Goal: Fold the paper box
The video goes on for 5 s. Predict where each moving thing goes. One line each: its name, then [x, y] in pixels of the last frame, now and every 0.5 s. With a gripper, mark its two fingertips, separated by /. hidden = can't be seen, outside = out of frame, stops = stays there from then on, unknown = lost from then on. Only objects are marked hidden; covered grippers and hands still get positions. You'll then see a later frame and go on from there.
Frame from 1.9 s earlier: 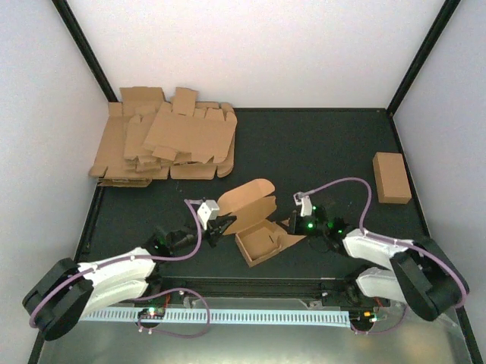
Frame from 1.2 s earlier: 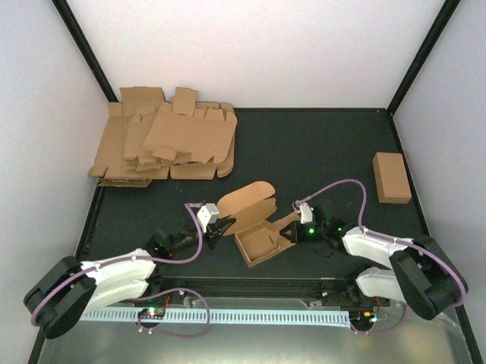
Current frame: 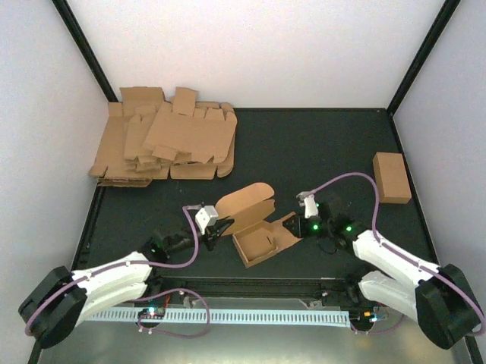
robot's right gripper: [283, 224]/[288, 223] [293, 219]/[310, 222] [292, 224]/[295, 225] [292, 221]/[292, 221] [285, 221]/[286, 221] [279, 227]/[283, 226] [271, 233]/[277, 232] [269, 239]/[273, 238] [273, 235]/[279, 233] [291, 213]/[305, 211] [311, 208]/[323, 211]

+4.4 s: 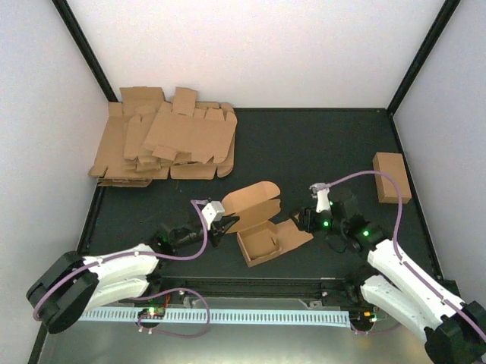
brown cardboard box with rounded flap: [260, 223] [257, 221] [248, 205] [245, 206] [244, 209] [246, 211] [248, 214] stops
robot's left gripper: [238, 217]/[239, 217] [233, 218]/[233, 219] [218, 210]/[218, 211] [219, 210]/[219, 211] [221, 210]/[221, 211] [226, 211]/[226, 212] [233, 215]/[233, 216] stops
robot's right gripper: [289, 213]/[303, 211] [310, 208]/[323, 211] [303, 208]/[314, 213] [288, 202]/[292, 202] [279, 211]/[281, 210] [270, 219]/[274, 217] [265, 229]/[271, 227] [263, 236]/[272, 232] [267, 240]/[275, 235] [270, 234]/[274, 231] [271, 232]/[276, 229]

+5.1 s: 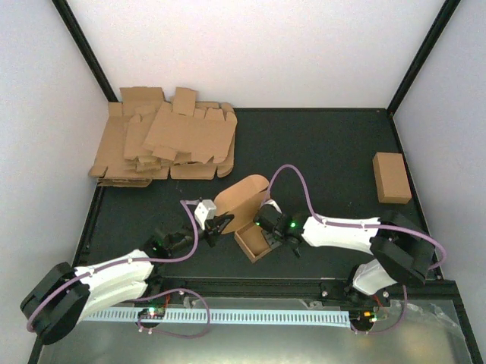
brown cardboard box with rounded flap: [248, 215] [249, 218] [248, 217] [248, 218] [251, 217] [257, 212] [259, 210] [259, 211] [257, 211] [255, 211] [254, 208]
robot's left gripper: [233, 215]/[233, 215] [234, 217]/[235, 217] [234, 217]/[235, 217] [234, 216]/[234, 217] [235, 214]/[236, 214] [242, 205]/[242, 206] [241, 194]/[247, 203] [230, 200]/[239, 210] [237, 206]/[240, 208] [238, 204]/[242, 206] [231, 202]/[245, 207]
robot's right gripper: [270, 232]/[279, 227] [265, 230]/[275, 224] [267, 228]/[269, 227] [266, 228]/[271, 226] [267, 220]/[287, 212] [268, 201]/[289, 189] [271, 195]/[291, 187] [272, 203]/[285, 196] [275, 202]/[282, 199] [270, 209]/[275, 207] [273, 206]/[273, 206]

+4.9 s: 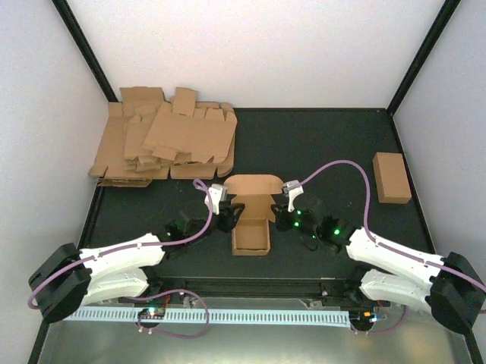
brown cardboard box with rounded flap: [253, 211] [264, 192] [258, 194] [253, 212] [254, 211] [255, 211] [254, 208] [259, 204] [261, 187] stops
robot's left gripper: [233, 202]/[244, 206] [206, 195]/[230, 202] [208, 191]/[228, 203] [232, 183]/[244, 204] [233, 187]/[244, 203] [237, 191]/[243, 200] [239, 197]/[240, 199] [243, 197]/[243, 197] [244, 187]/[244, 187] [242, 188]/[243, 189] [244, 191]/[245, 191]
robot's right gripper: [272, 207]/[273, 207] [279, 200]/[279, 200] [273, 203]/[274, 203] [270, 210]/[271, 209] [273, 212]/[274, 211] [274, 213]/[275, 212] [275, 212]/[276, 212] [278, 203]/[279, 203] [278, 184]/[279, 184] stops

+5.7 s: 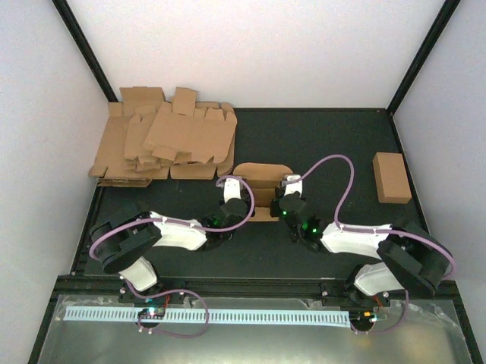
brown cardboard box with rounded flap: [262, 190] [262, 192] [262, 193] [264, 194] [266, 195] [267, 198] [271, 202] [275, 207] [274, 208] [270, 211] [270, 212]
robot's left gripper: [247, 189]/[248, 189] [248, 190]/[248, 190] [249, 191]/[250, 191] [250, 191]/[251, 192] [251, 192]/[252, 192] [252, 192]/[253, 192] [253, 195]/[255, 196] [248, 202]/[256, 205] [233, 194]/[247, 199] [222, 191]/[237, 195] [230, 189]/[243, 193]
robot's right gripper: [276, 189]/[277, 189] [274, 193]/[278, 192] [270, 195]/[283, 192] [269, 180]/[291, 172] [258, 171]/[277, 160] [261, 177]/[272, 170] [268, 185]/[273, 182] [273, 194]/[275, 193] [271, 205]/[273, 202] [268, 213]/[271, 211] [261, 216]/[266, 213]

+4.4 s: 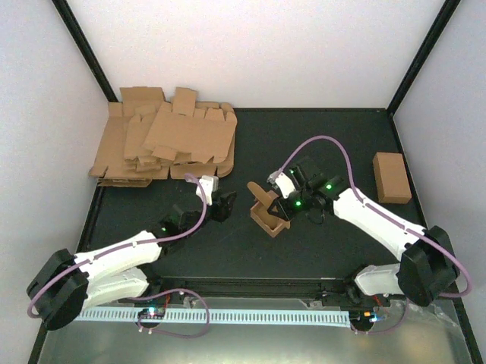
brown cardboard box with rounded flap: [270, 210] [270, 212] [270, 212] [271, 212] [271, 212] [272, 212] [267, 214] [266, 216] [263, 218] stops
robot's left gripper: [222, 190]/[236, 194] [227, 187]/[241, 190] [232, 187]/[245, 192] [240, 172]/[252, 177] [248, 170]/[259, 177] [250, 181]/[258, 191] [253, 185]/[261, 193] [253, 189]/[261, 196] [242, 189]/[255, 202] [221, 204]/[238, 216] [223, 190]/[241, 203]
robot's right gripper: [269, 212]/[272, 210] [263, 216]/[267, 213] [263, 212]/[274, 205] [280, 207]/[296, 199] [298, 219]/[298, 219] [280, 227]/[280, 227] [277, 223]/[277, 223] [277, 225]/[277, 225] [275, 224]/[275, 224] [277, 223]/[277, 223] [271, 202]/[271, 202]

